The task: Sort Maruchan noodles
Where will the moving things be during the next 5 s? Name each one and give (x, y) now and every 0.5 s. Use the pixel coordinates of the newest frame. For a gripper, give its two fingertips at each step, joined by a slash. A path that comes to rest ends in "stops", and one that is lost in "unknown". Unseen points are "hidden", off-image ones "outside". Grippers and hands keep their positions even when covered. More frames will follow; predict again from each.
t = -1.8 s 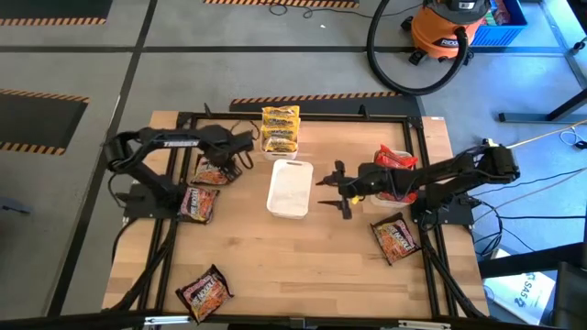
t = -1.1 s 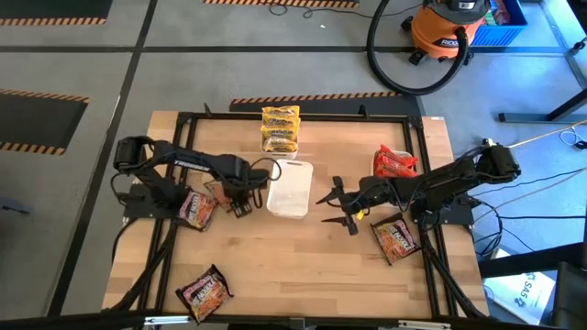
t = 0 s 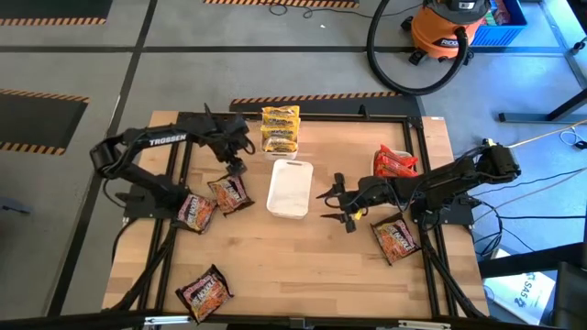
dark Maruchan noodle packet: (231, 194) (231, 194) (231, 194) (230, 195) (229, 196) (227, 196) (232, 187) (242, 172) (260, 162) (279, 151) (291, 146)
robot's left gripper: (233, 162)/(239, 171) (233, 167)/(239, 175) (235, 176)/(240, 181) (240, 186)/(242, 188) (240, 192)/(240, 192) (240, 185)/(240, 185) (241, 175)/(241, 175) (245, 160)/(245, 160) (261, 140)/(261, 140) (274, 129)/(274, 129) (279, 132)/(279, 132)
robot's right gripper: (320, 215)/(316, 200) (320, 206)/(317, 191) (320, 205)/(317, 190) (320, 205)/(317, 190) (320, 205)/(317, 190) (320, 205)/(317, 191) (314, 197)/(313, 182) (312, 192)/(311, 176) (305, 175)/(309, 161) (287, 164)/(292, 150) (285, 157)/(289, 146)

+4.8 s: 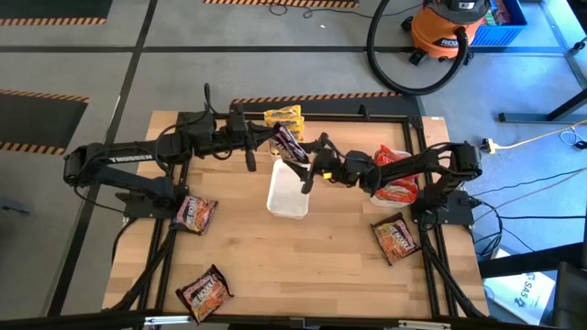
dark Maruchan noodle packet: (290, 145) (292, 148) (294, 150) (299, 165) (299, 167) (299, 167) (299, 168) (299, 167) (297, 166) stops
robot's left gripper: (278, 130)/(278, 130) (279, 131)/(279, 133) (275, 124)/(277, 131) (271, 123)/(277, 134) (284, 138)/(287, 156) (302, 155)/(300, 174) (305, 161)/(302, 179) (305, 165)/(303, 176) (299, 165)/(298, 171) (292, 162)/(291, 168) (293, 163)/(292, 169)
robot's right gripper: (284, 159)/(290, 144) (286, 154)/(287, 152) (301, 159)/(301, 156) (310, 173)/(310, 171) (310, 175)/(310, 173) (310, 177)/(310, 175) (310, 177)/(310, 175) (310, 177)/(310, 175) (315, 177)/(315, 169) (320, 180)/(321, 171) (317, 177)/(318, 171)

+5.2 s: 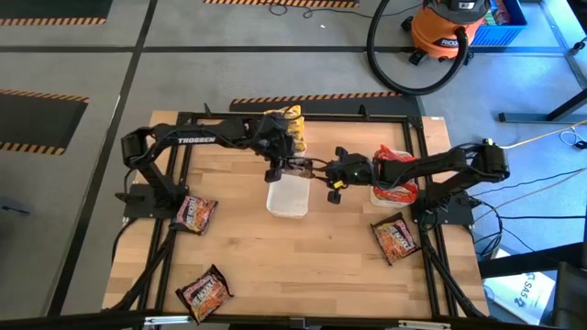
dark Maruchan noodle packet: (293, 166) (291, 159) (289, 155) (286, 157) (285, 159) (284, 161) stops
robot's left gripper: (294, 163)/(293, 168) (290, 157)/(290, 163) (286, 154)/(287, 160) (283, 156)/(285, 162) (284, 158)/(286, 164) (283, 160)/(285, 165) (282, 159)/(284, 165) (281, 157)/(285, 168) (278, 146)/(282, 157) (280, 147)/(283, 158) (257, 150)/(260, 161)
robot's right gripper: (315, 176)/(316, 171) (315, 176)/(316, 171) (315, 176)/(316, 172) (315, 177)/(316, 172) (315, 177)/(316, 172) (315, 177)/(316, 172) (315, 177)/(316, 172) (315, 177)/(316, 172) (315, 179)/(316, 174) (315, 179)/(316, 174) (311, 189)/(311, 184)

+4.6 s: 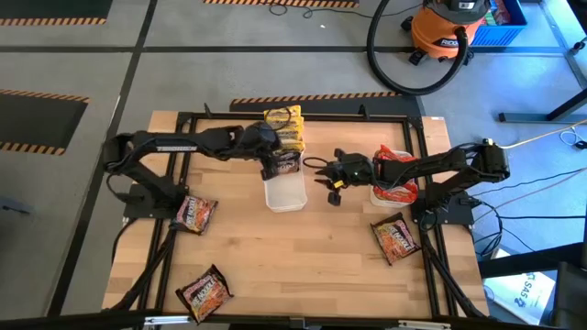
dark Maruchan noodle packet: (195, 214) (195, 214) (195, 214) (195, 214) (196, 214) (202, 217) (211, 220) (212, 217) (213, 216) (216, 219) (223, 228)
robot's left gripper: (278, 147)/(281, 158) (250, 154)/(254, 165) (209, 180)/(216, 189) (190, 201)/(198, 209) (200, 207)/(208, 216) (224, 217)/(228, 227) (232, 224)/(233, 236) (222, 190)/(226, 201) (210, 183)/(216, 196) (204, 199)/(211, 208) (210, 214)/(215, 221)
robot's right gripper: (314, 180)/(315, 175) (310, 192)/(310, 187) (310, 194)/(310, 188) (309, 207)/(308, 202) (309, 213)/(308, 207) stops

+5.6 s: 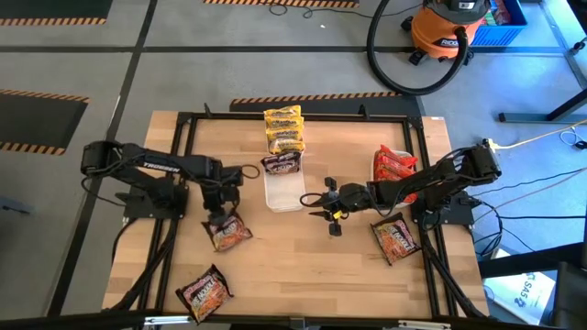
dark Maruchan noodle packet: (227, 232) (227, 233) (231, 237) (235, 240) (240, 237) (253, 234) (265, 230) (275, 226) (280, 221) (285, 217) (285, 215)
robot's left gripper: (219, 218)/(222, 227) (220, 217)/(222, 226) (227, 225)/(228, 235) (230, 231)/(230, 233) (236, 229)/(236, 229) (249, 227)/(249, 227) (260, 225)/(260, 225) (269, 220)/(269, 220) (275, 216)/(275, 216) (283, 215)/(283, 215) (284, 213)/(284, 214)
robot's right gripper: (309, 213)/(308, 207) (309, 213)/(308, 207) (309, 213)/(308, 207) (308, 213)/(308, 207) (307, 212)/(307, 207) (302, 216)/(302, 210) (297, 226)/(295, 209) (289, 231)/(287, 214) (288, 235)/(286, 217) (286, 230)/(285, 213) (286, 224)/(285, 216)

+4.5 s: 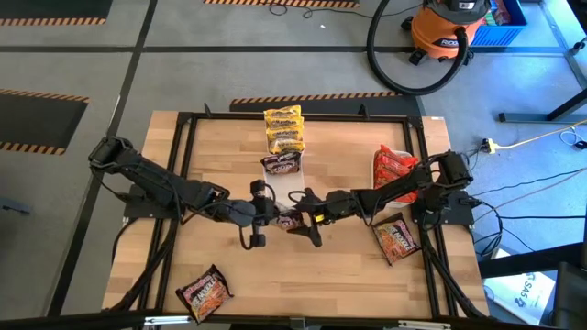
dark Maruchan noodle packet: (285, 217) (285, 215) (285, 213) (285, 212) (285, 212) (285, 212) (285, 209) (284, 193) (283, 177) hidden hidden
robot's left gripper: (283, 215)/(283, 215) (284, 213)/(284, 214) (277, 207)/(277, 218) (284, 198)/(282, 218) (288, 205)/(285, 224) (287, 202)/(285, 219) (285, 207)/(284, 216) (280, 199)/(279, 208) (278, 172)/(279, 181) (279, 164)/(280, 172) (281, 167)/(282, 174)
robot's right gripper: (286, 230)/(285, 213) (286, 224)/(285, 216) (290, 221)/(289, 213) (289, 221)/(289, 213) (290, 222)/(289, 213) (289, 222)/(289, 213) (288, 218)/(288, 210) (296, 217)/(296, 201) (323, 202)/(325, 187) stops

